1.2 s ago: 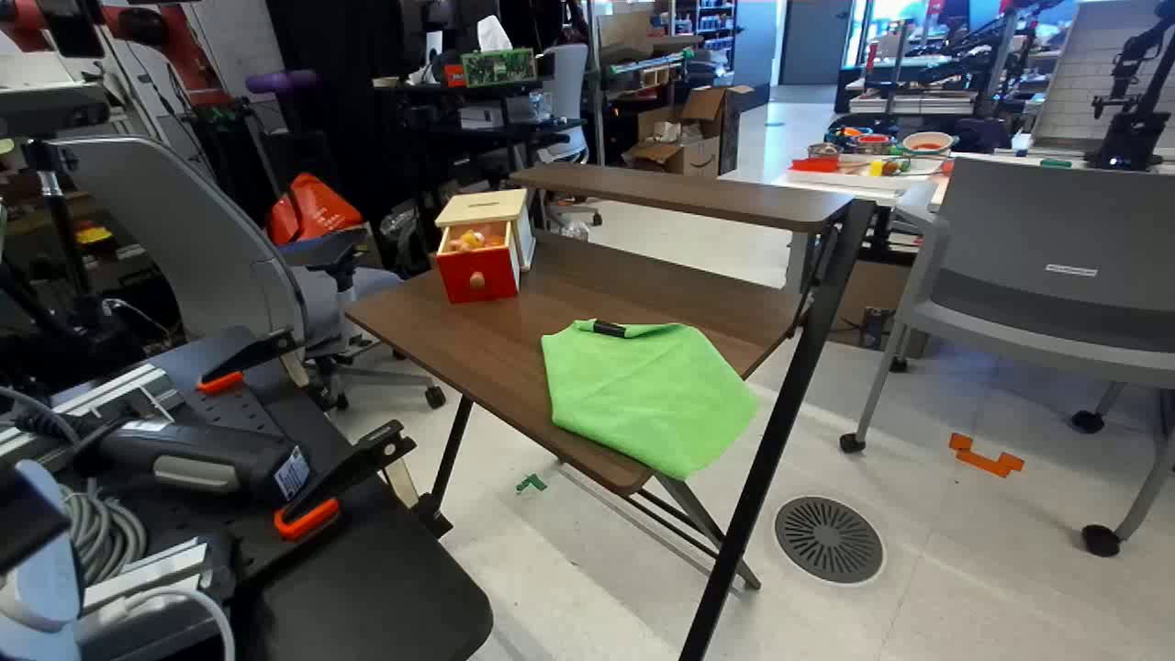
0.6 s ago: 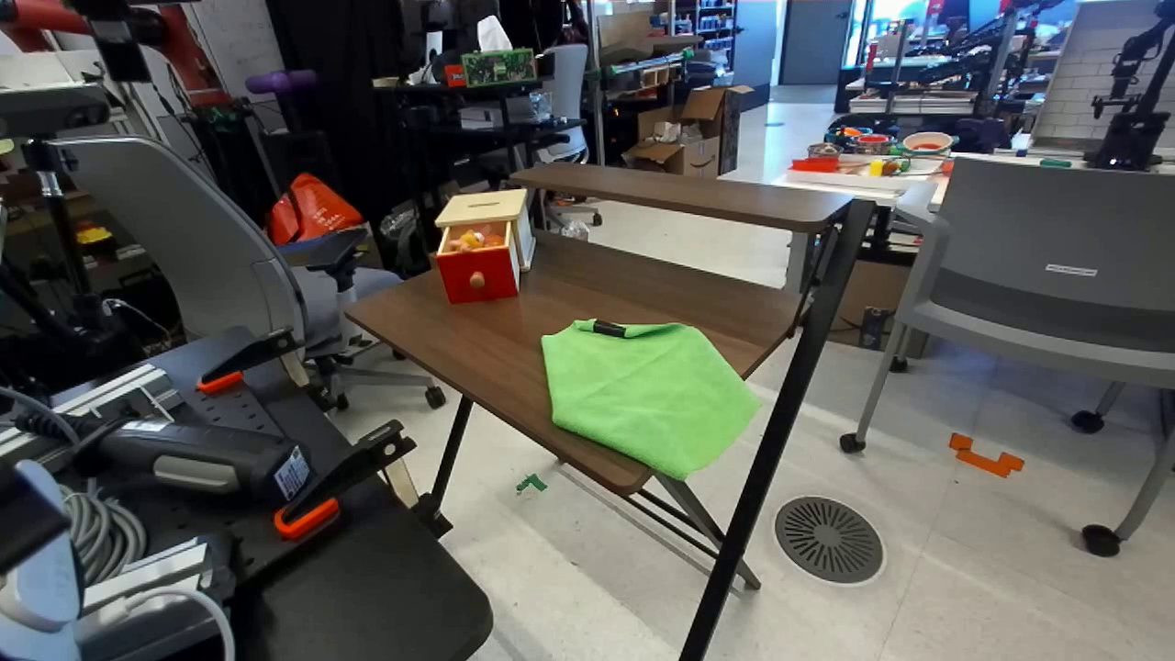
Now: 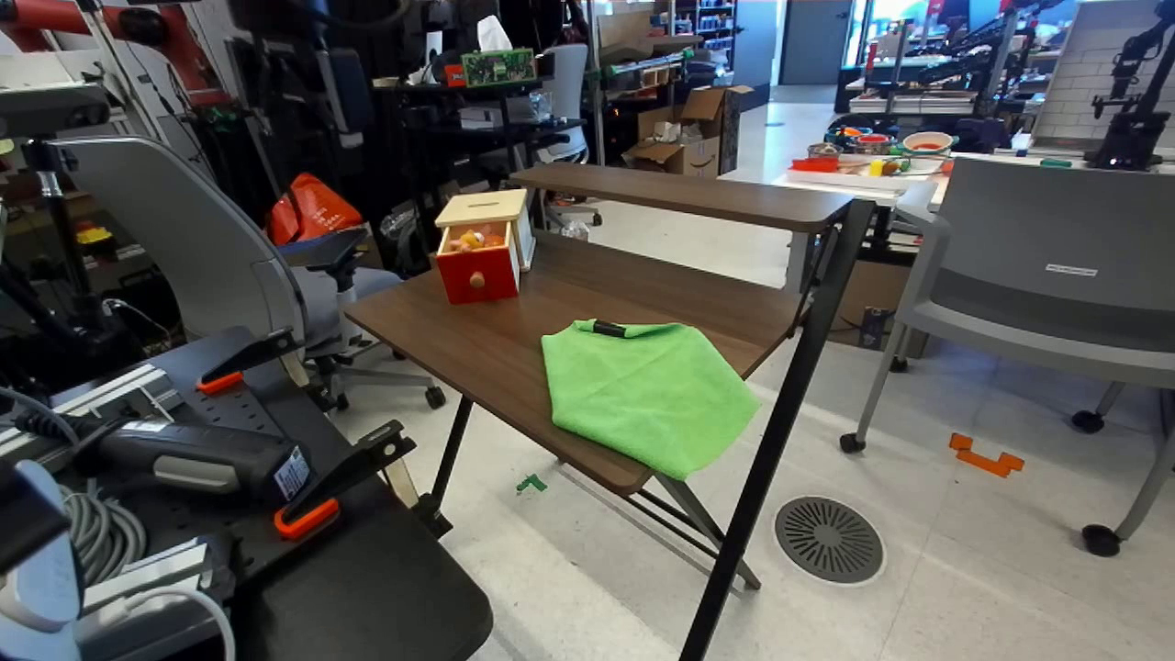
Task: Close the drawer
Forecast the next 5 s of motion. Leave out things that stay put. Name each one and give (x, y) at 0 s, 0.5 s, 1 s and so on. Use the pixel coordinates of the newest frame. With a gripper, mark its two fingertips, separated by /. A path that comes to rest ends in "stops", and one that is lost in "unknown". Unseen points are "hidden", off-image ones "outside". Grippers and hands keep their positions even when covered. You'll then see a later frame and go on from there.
gripper: (350, 170)/(294, 155) (441, 235)/(376, 228) (443, 238)/(379, 231) (473, 255)/(414, 251) (489, 273)/(435, 271) (493, 268)/(440, 270) (490, 260)/(436, 263) (488, 250)/(435, 253) (490, 265)/(438, 266) stops

